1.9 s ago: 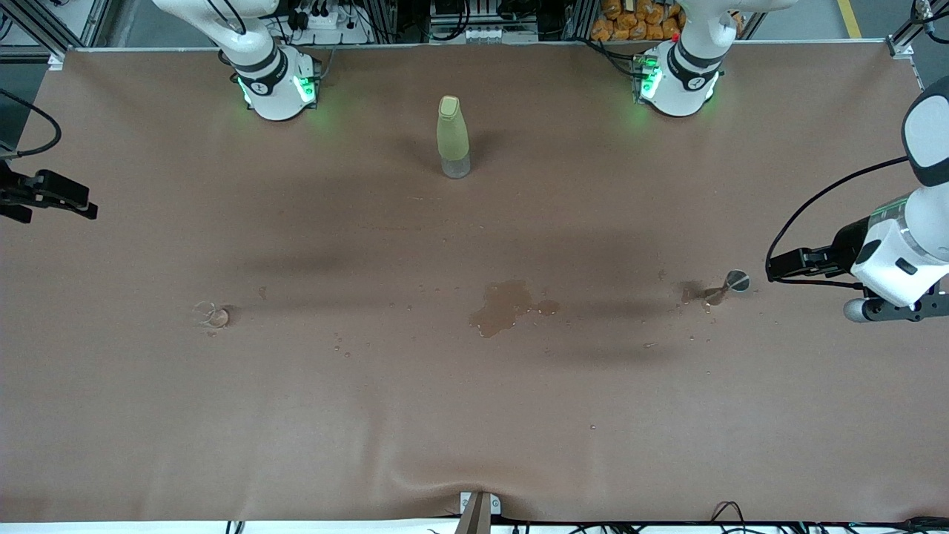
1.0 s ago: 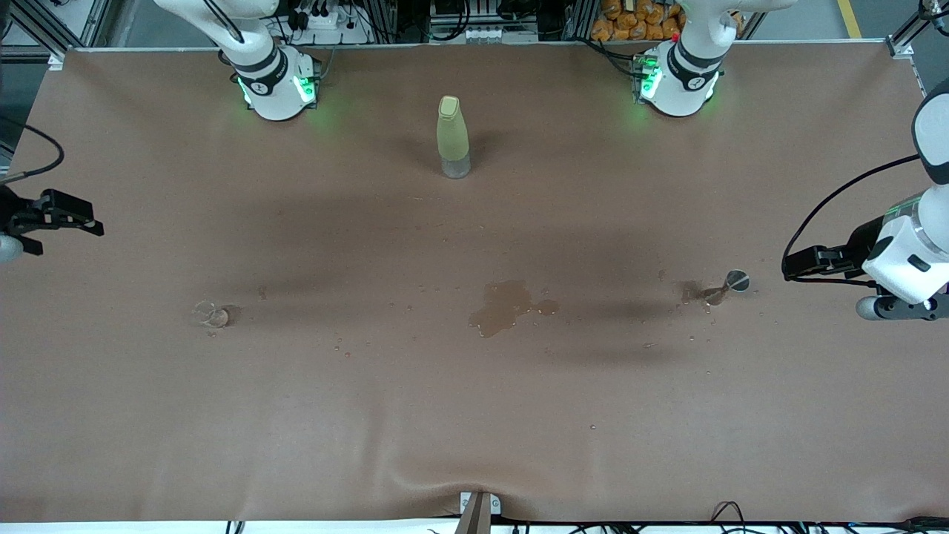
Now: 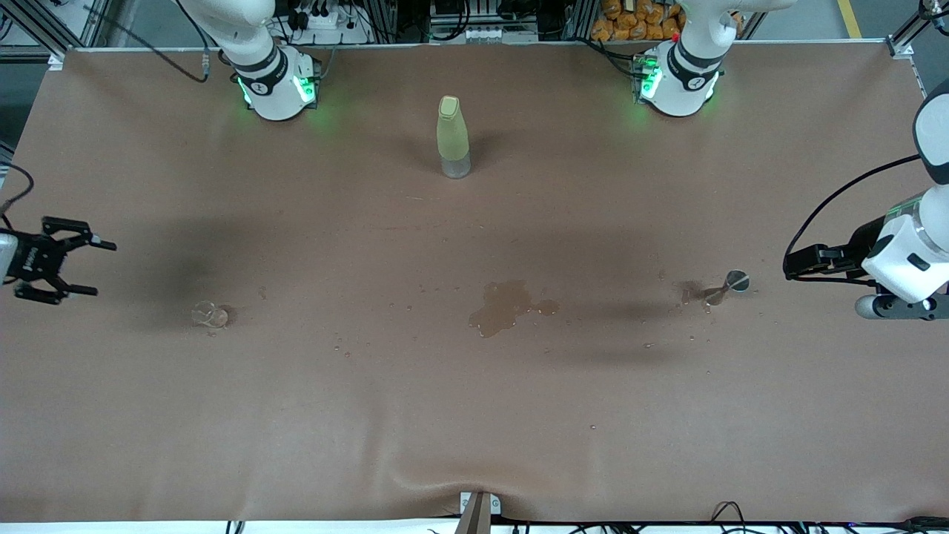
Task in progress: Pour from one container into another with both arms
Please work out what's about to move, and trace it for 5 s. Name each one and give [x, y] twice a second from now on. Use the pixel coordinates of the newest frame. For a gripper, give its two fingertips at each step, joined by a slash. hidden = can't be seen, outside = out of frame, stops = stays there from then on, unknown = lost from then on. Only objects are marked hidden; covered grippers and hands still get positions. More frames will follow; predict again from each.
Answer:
small clear glass: [212, 314] [212, 314] [212, 314] [212, 314] [212, 314] [212, 314] [212, 314] [231, 333] [259, 333] [278, 315] [294, 295]
metal jigger: [727, 289] [727, 289] [727, 289] [727, 289] [727, 289] [727, 289] [727, 289] [727, 289] [727, 289] [728, 300] [729, 312]
robot's left gripper: [786, 275]/[841, 275] [791, 272]/[845, 278] [805, 274]/[845, 295] [797, 279]/[823, 318] [785, 285]/[798, 330] [764, 273]/[769, 315] [745, 266]/[748, 306] [723, 275]/[727, 314] [719, 277]/[722, 311] [717, 291]/[718, 302] [722, 305]/[723, 316]
robot's right gripper: [96, 289]/[114, 248] [148, 317]/[160, 275] [168, 333]/[180, 293] [187, 331]/[198, 293] [202, 334]/[212, 296] [209, 330]/[217, 301] [215, 325]/[220, 305] [237, 346]/[240, 323] [267, 346]/[269, 322] [291, 341]/[293, 317] [303, 311]/[306, 286]

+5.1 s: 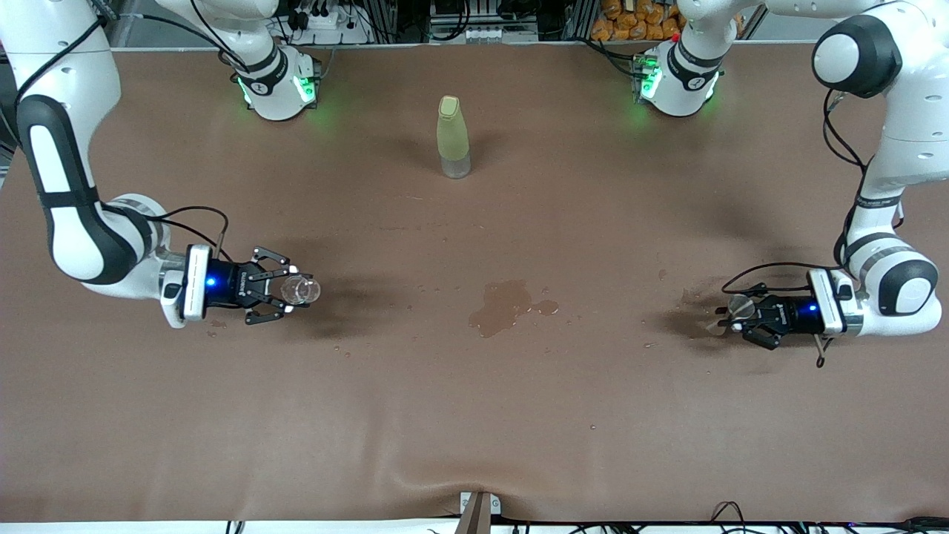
small clear glass: [300, 289] [319, 281] [369, 273] [408, 285] [446, 298] [477, 307] [489, 308] [491, 310] [492, 313] [495, 316] [495, 322]
metal jigger: [730, 316] [677, 340] [567, 347] [534, 345] [504, 344] [483, 343] stops
robot's left gripper: [714, 313]/[716, 324] [661, 338]/[663, 350] [547, 347]/[548, 358] [486, 345]/[488, 356] [473, 344]/[475, 354] stops
robot's right gripper: [310, 303]/[313, 278] [326, 296]/[330, 271] [383, 288]/[386, 262] [429, 293]/[434, 266] [469, 324]/[476, 297] [491, 318]/[499, 293] [499, 319]/[506, 297] [500, 325]/[506, 307] [502, 324]/[507, 310] [506, 326]/[509, 316] [503, 332]/[505, 324]

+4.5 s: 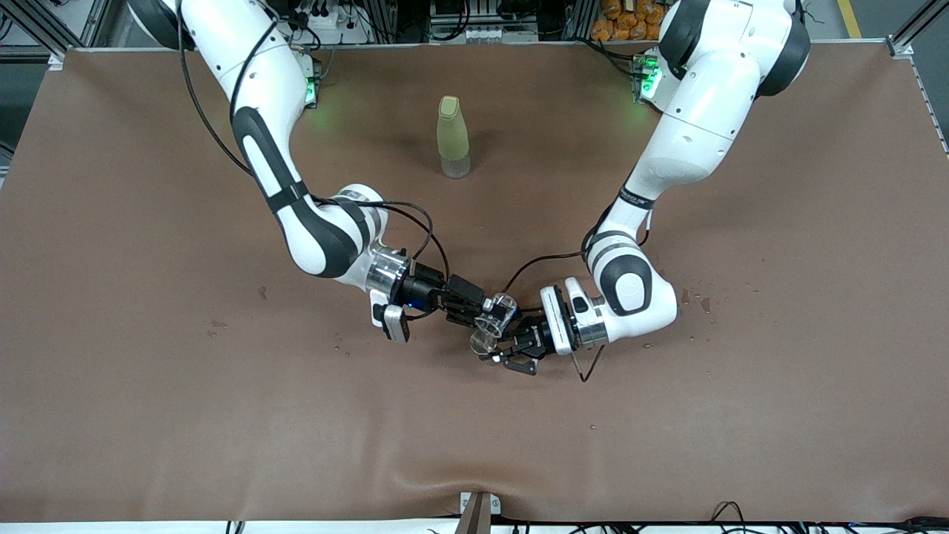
small clear glass: [495, 316] [495, 322] [495, 325] [495, 328] [495, 328] [495, 328] [489, 332] [434, 357] [319, 368] [220, 330] [214, 312]
metal jigger: [483, 343] [483, 343] [483, 343] [483, 343] [483, 343] [483, 344] [487, 347] [505, 359] [576, 343] [675, 307] [697, 299]
robot's left gripper: [476, 347]/[478, 358] [476, 348]/[478, 358] [476, 348]/[478, 358] [476, 348]/[478, 358] [476, 348]/[478, 358] [475, 349]/[478, 359] [479, 352]/[482, 363] [498, 364]/[501, 374] [564, 344]/[566, 355] [661, 308]/[662, 318] [724, 289]/[726, 298]
robot's right gripper: [506, 326]/[509, 316] [503, 332]/[505, 324] [506, 333]/[506, 327] [506, 334]/[504, 331] [506, 334]/[503, 332] [508, 332]/[504, 333] [502, 338]/[497, 339] [442, 369]/[445, 359] [322, 385]/[328, 364] [228, 345]/[233, 323] [201, 308]/[204, 287]

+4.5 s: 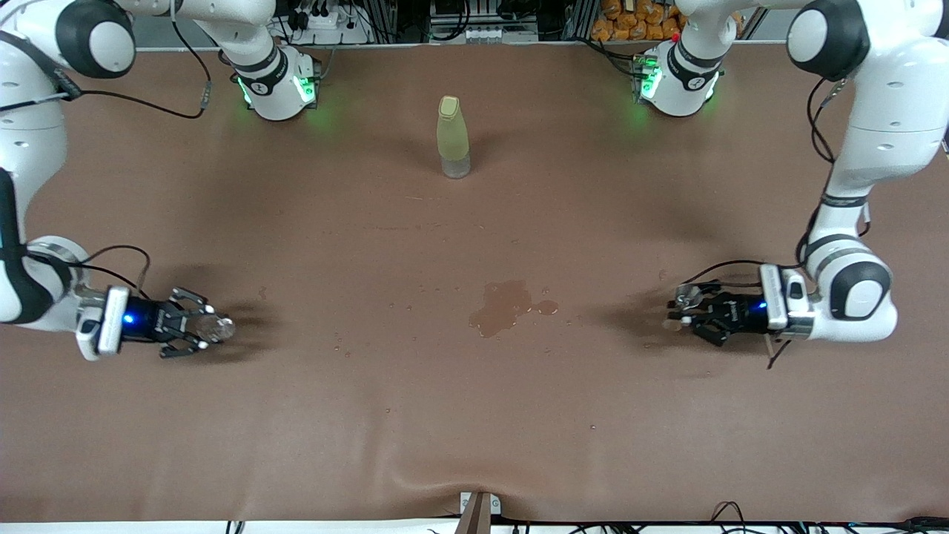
small clear glass: [215, 328] [214, 311] [213, 294] [212, 280] stops
metal jigger: [681, 306] [698, 299] [715, 292] [730, 286] stops
robot's left gripper: [665, 306]/[665, 316] [726, 289]/[727, 298] [723, 286]/[725, 295] [716, 284]/[718, 292] [716, 280]/[719, 296] [738, 270]/[741, 290] [767, 275]/[772, 297] [800, 283]/[804, 311] [821, 271]/[834, 325] [813, 283]/[850, 320] [793, 300]/[847, 307]
robot's right gripper: [225, 343]/[229, 320] [200, 307]/[203, 286] [210, 295]/[212, 276] [209, 295]/[211, 266] [166, 305]/[167, 264] [107, 300]/[107, 252] [99, 293]/[118, 240] [87, 254]/[130, 214] [12, 208]/[71, 204] outside/[49, 190] outside/[46, 196]

